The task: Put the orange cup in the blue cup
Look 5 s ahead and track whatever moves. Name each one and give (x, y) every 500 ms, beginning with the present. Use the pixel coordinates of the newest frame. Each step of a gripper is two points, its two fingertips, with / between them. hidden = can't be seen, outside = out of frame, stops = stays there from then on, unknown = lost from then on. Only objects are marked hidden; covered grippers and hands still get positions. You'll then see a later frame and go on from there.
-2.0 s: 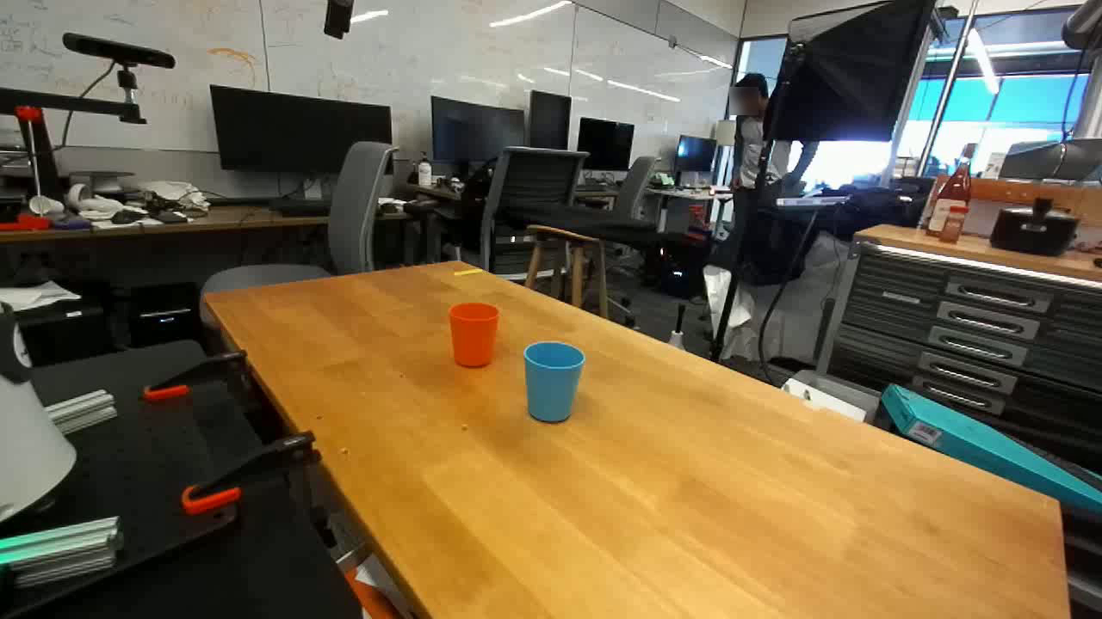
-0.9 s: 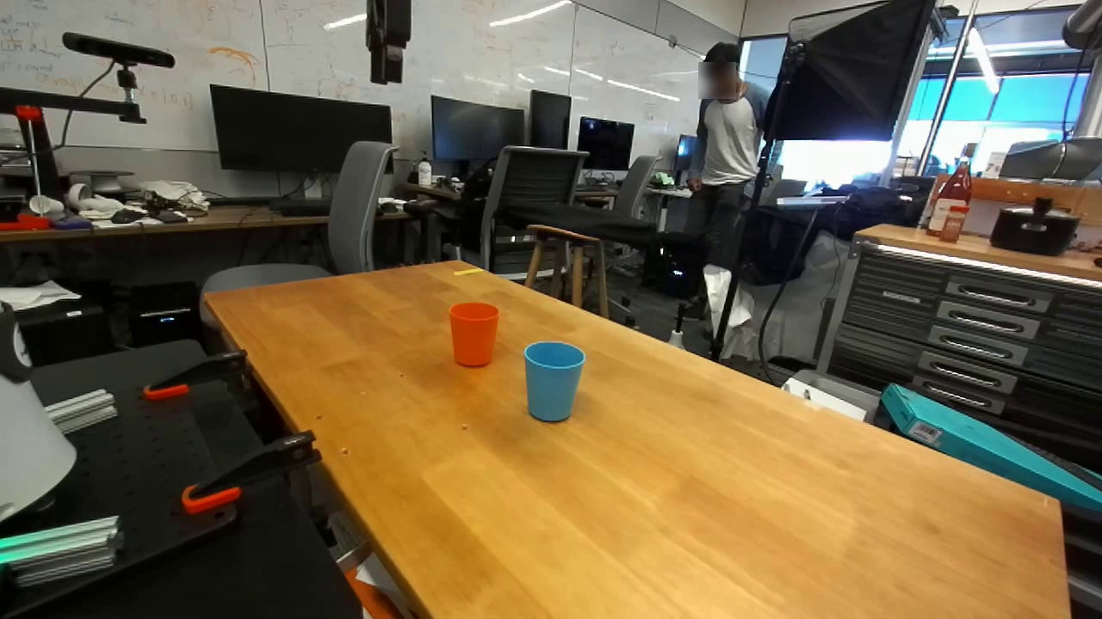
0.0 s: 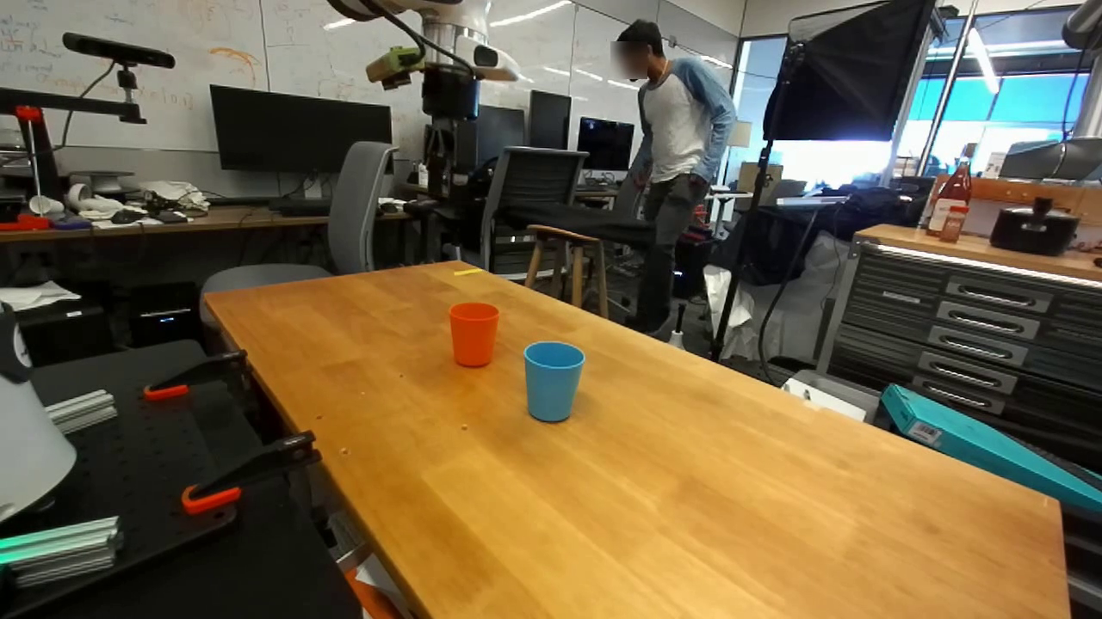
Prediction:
orange cup: (474, 334) (474, 334) (474, 334) (474, 334) (474, 334) (463, 335) (465, 328) (480, 328) (489, 316) (498, 291) (525, 262)
gripper: (456, 202)/(436, 197) (473, 246)/(451, 239) (472, 283)/(450, 272) (465, 310)/(443, 296) (462, 320)/(439, 305) (453, 329)/(436, 317) (459, 318)/(456, 316) (481, 305)/(480, 304) (489, 293)/(487, 293) (496, 269)/(495, 269) (522, 225)/(520, 225)

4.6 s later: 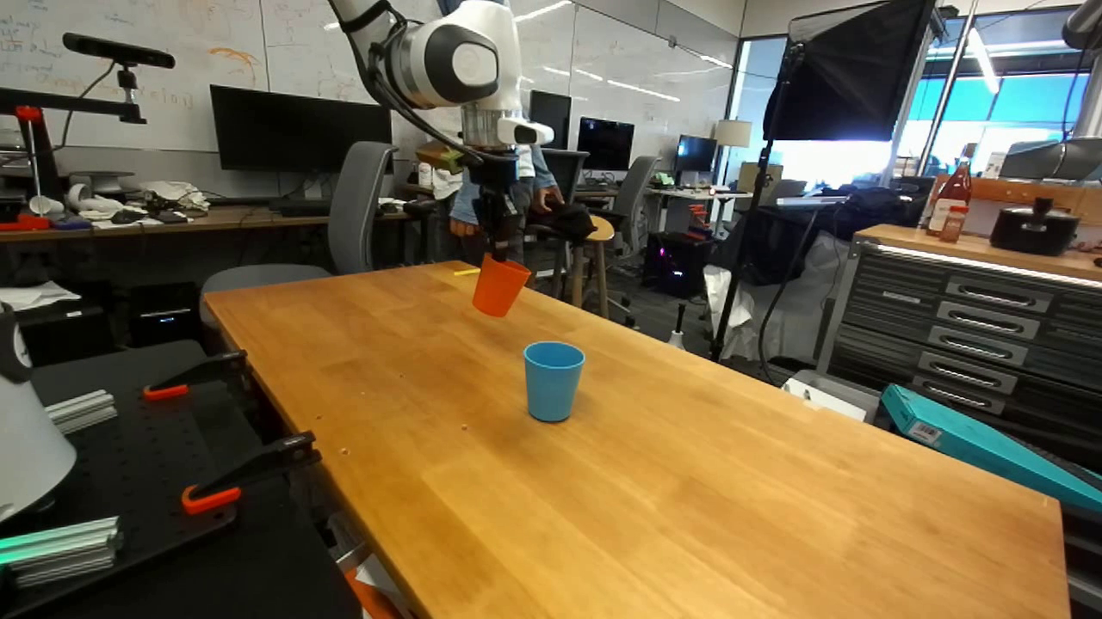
orange cup: (499, 285) (532, 256) (564, 227) (577, 227) (579, 224) (576, 233) (569, 255) (572, 278) (571, 300) (568, 310) (564, 329)
gripper: (499, 262)/(498, 262) (530, 217)/(529, 216) (563, 197)/(562, 196) (579, 201)/(578, 201) (580, 194)/(579, 194) (580, 205)/(579, 205) (570, 227)/(569, 227) (574, 247)/(573, 247) (570, 272)/(568, 271) (566, 282)/(564, 281) (566, 284)/(564, 283)

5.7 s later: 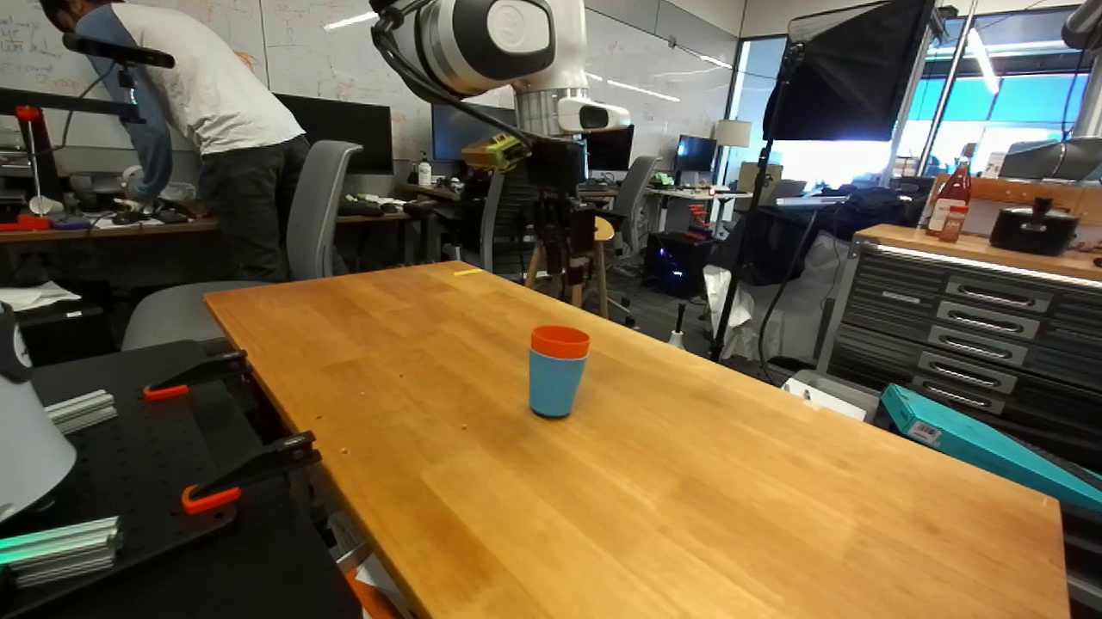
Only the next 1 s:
gripper: (575, 285)/(556, 275) (541, 261)/(516, 248) (486, 209)/(460, 203)

